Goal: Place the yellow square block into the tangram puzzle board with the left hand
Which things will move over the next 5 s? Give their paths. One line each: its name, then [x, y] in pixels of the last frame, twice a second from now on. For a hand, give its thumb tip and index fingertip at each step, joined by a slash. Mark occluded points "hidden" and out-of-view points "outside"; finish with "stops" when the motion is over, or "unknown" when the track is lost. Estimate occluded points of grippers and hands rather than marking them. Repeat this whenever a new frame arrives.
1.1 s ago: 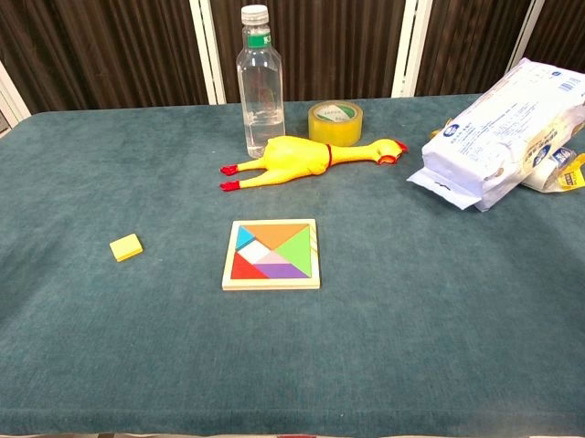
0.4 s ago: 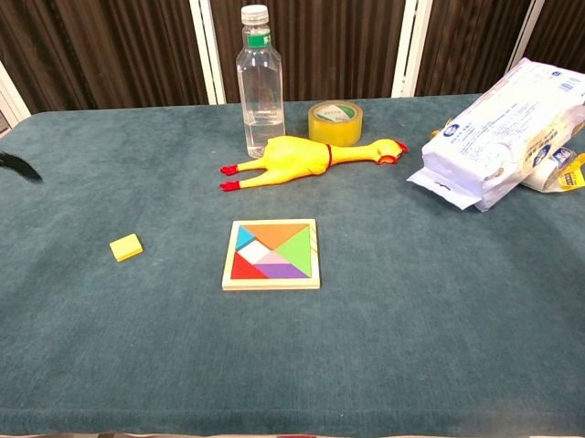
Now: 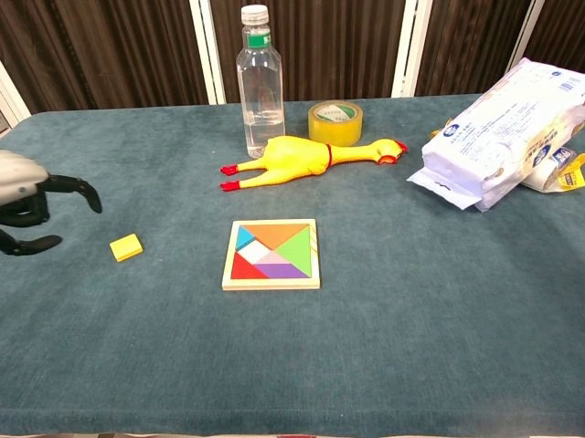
yellow square block: [126, 247] [126, 247] [126, 247] [126, 247] [125, 249] [125, 249] [128, 245] [152, 240] [190, 245] [234, 245] [244, 240]
left robot hand: [61, 239]/[99, 212] [98, 247]/[133, 220] [108, 257]/[143, 229] [111, 260]/[145, 233] [113, 260]/[141, 237] [114, 258]/[137, 240] [117, 254]/[141, 235] [142, 249]/[164, 229] [180, 255]/[200, 235] [226, 256]/[243, 235] [237, 252]/[251, 230]

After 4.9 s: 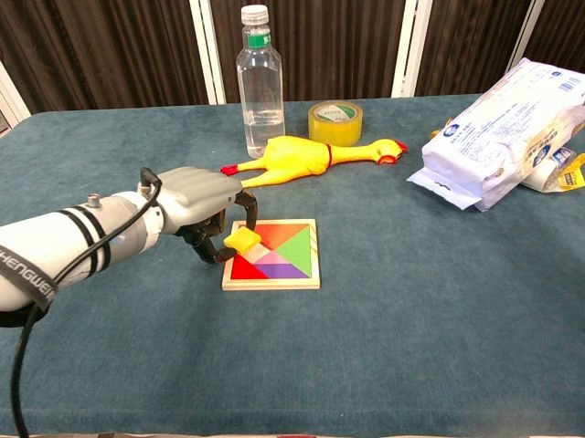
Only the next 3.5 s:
yellow square block: [242, 240] [250, 242] [250, 243] [255, 246] stops
left robot hand: [235, 252]/[250, 230] [243, 253]/[257, 231] [244, 254]/[258, 232] [249, 258]/[262, 236] [246, 259]/[261, 237] [248, 261]/[273, 228] [140, 203]/[180, 144] outside

